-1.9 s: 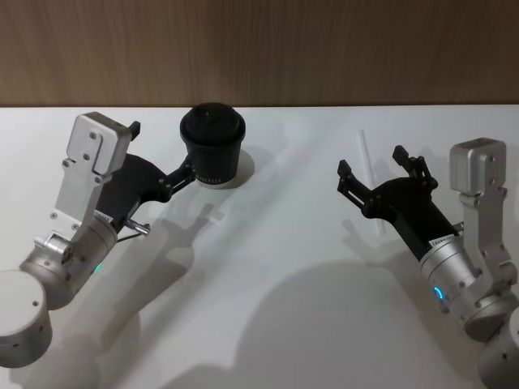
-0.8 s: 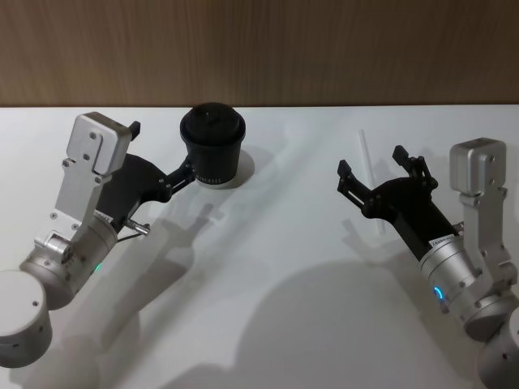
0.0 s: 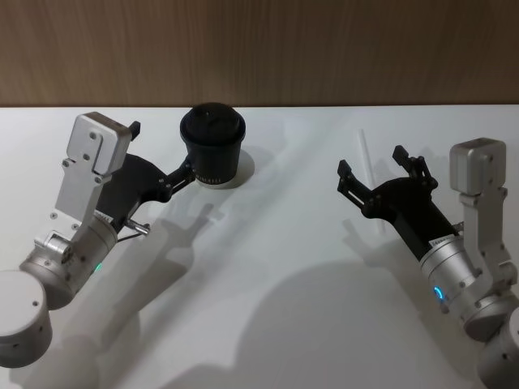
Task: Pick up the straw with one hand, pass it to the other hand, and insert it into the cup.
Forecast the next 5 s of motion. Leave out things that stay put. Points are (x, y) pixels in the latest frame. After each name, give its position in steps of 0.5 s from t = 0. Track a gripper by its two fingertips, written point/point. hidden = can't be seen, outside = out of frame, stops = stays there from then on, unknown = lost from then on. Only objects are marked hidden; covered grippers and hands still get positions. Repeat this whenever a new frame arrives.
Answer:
robot's right gripper: (344, 164)/(398, 149) (344, 167)/(398, 152) (344, 175)/(398, 161) (345, 180)/(398, 168) (344, 189)/(397, 177) (344, 197)/(395, 186) (347, 202)/(397, 192) (348, 205)/(398, 195) (350, 206)/(398, 196) (358, 203)/(389, 197) (371, 202)/(379, 201)

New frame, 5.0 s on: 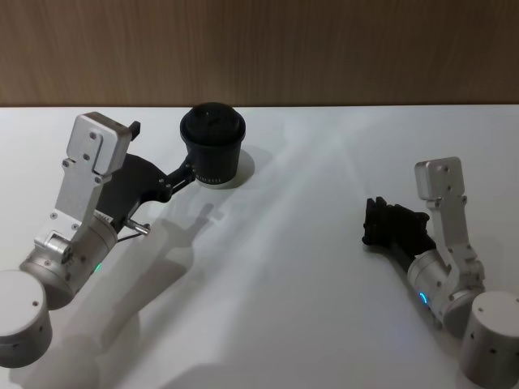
white plastic straw: (364, 182) (362, 177) (363, 155) (362, 116) (348, 83) (327, 77) (302, 85) (285, 100) (280, 107) (279, 109) (277, 111)
robot's left gripper: (138, 124)/(192, 152) (138, 124)/(192, 152) (138, 124)/(192, 152) (138, 124)/(192, 152) (138, 124)/(192, 152) (138, 124)/(192, 152) (138, 124)/(192, 152) (141, 125)/(194, 154) (158, 120)/(209, 155) (176, 111)/(223, 157) (196, 100)/(238, 152)
robot's right gripper: (371, 202)/(379, 201) (375, 202)/(377, 202) (379, 184)/(381, 184) (384, 151)/(386, 151) (379, 124)/(381, 123) (366, 118)/(368, 116) (349, 130)/(351, 128) (341, 145)/(342, 143) (340, 150)/(342, 147) stops

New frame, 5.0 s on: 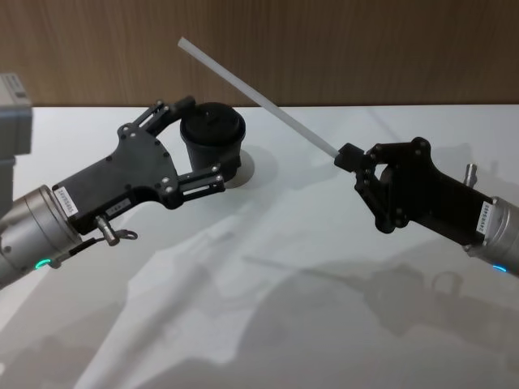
white plastic straw: (277, 111) (277, 111) (277, 111) (277, 111) (277, 111) (277, 111) (276, 111) (275, 112) (275, 113) (272, 106) (254, 64)
robot's left gripper: (196, 100)/(238, 152) (207, 77)/(246, 123) (219, 77)/(254, 102) (242, 79)/(272, 97) (254, 79)/(279, 95) (262, 81)/(276, 90) (264, 88)/(266, 90) (264, 89)/(265, 90) (265, 91)/(266, 91) (268, 86)/(270, 87) (255, 46)/(258, 47)
robot's right gripper: (340, 152)/(341, 149) (341, 152)/(342, 149) (341, 152)/(342, 149) (341, 152)/(342, 149) (341, 152)/(342, 149) (341, 152)/(342, 149) (341, 152)/(342, 149) (335, 156)/(341, 142) (326, 171)/(344, 125) (322, 185)/(351, 114) (322, 185)/(351, 114)

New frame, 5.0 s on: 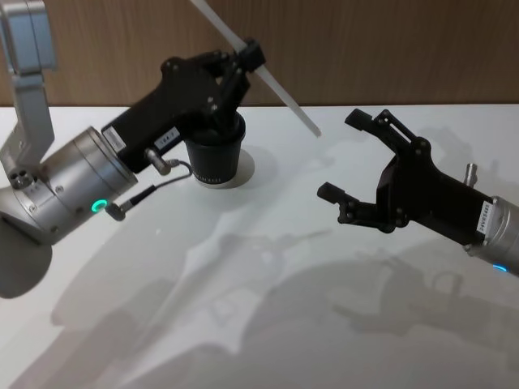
white plastic straw: (254, 64) (245, 41) (221, 33) (203, 30) (197, 35) (198, 38) (196, 33) (188, 42) (183, 45) stops
robot's left gripper: (255, 46)/(258, 47) (242, 15)/(244, 17) (219, 4)/(221, 6) outside/(196, 1) (194, 14)/(197, 15) (197, 20)/(200, 21) (195, 11)/(198, 12) (189, 24)/(192, 25) (182, 24)/(185, 25) stops

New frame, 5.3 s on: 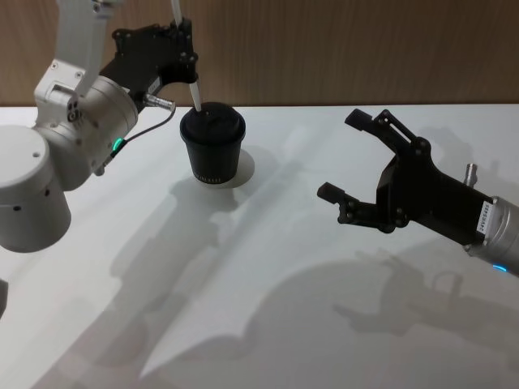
white plastic straw: (184, 43) (185, 44) (189, 47) (190, 56) (196, 74) (201, 92) (200, 100) stops
robot's left gripper: (182, 22)/(185, 23) (183, 23)/(186, 25) (189, 26)/(192, 27) (185, 31)/(187, 31) (186, 38)/(189, 39) (193, 43)/(199, 44) (185, 41)/(215, 48) (176, 39)/(232, 52) (190, 39)/(245, 56) (201, 44)/(253, 65) (208, 58)/(257, 83)
robot's right gripper: (322, 185)/(351, 114) (322, 185)/(351, 114) (322, 185)/(351, 114) (322, 185)/(351, 114) (322, 185)/(351, 114) (322, 185)/(351, 114) (322, 185)/(351, 114) (323, 181)/(352, 110) (318, 135)/(352, 77) (299, 93)/(336, 49) (287, 83)/(327, 45)

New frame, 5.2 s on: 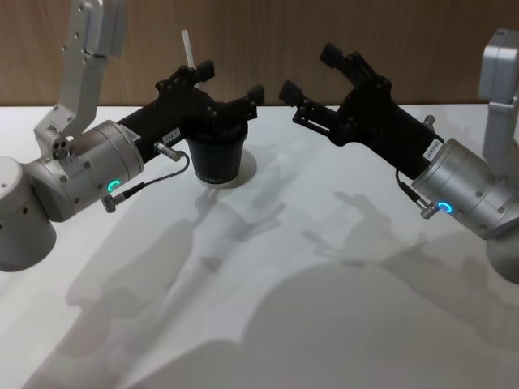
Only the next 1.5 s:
robot's left gripper: (212, 65)/(260, 90) (217, 76)/(265, 102) (218, 81)/(266, 106) (218, 82)/(266, 107)

